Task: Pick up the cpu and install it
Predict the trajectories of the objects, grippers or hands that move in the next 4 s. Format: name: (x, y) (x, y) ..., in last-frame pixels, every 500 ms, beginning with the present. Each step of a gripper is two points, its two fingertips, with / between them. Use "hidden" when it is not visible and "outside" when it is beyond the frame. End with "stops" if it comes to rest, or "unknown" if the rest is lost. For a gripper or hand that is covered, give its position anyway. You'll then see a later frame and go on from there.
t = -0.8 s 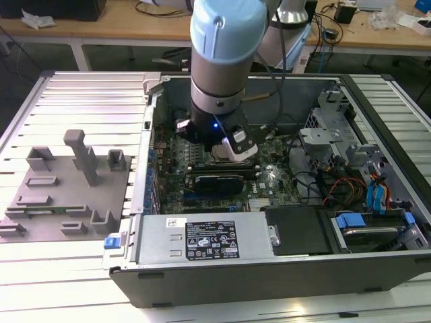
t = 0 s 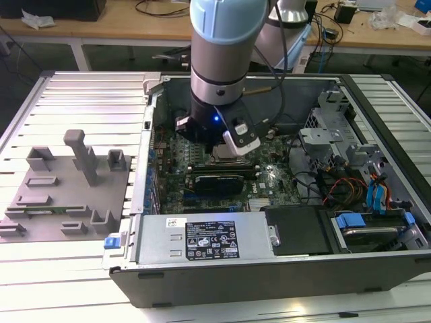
gripper: (209, 151)/(209, 151) (210, 157)/(209, 157) (210, 159)/(210, 159) (215, 159)/(215, 159) (225, 159)/(225, 159) (229, 158)/(229, 158) (229, 153)/(228, 153) (228, 148)/(227, 148) (228, 146)/(228, 146)

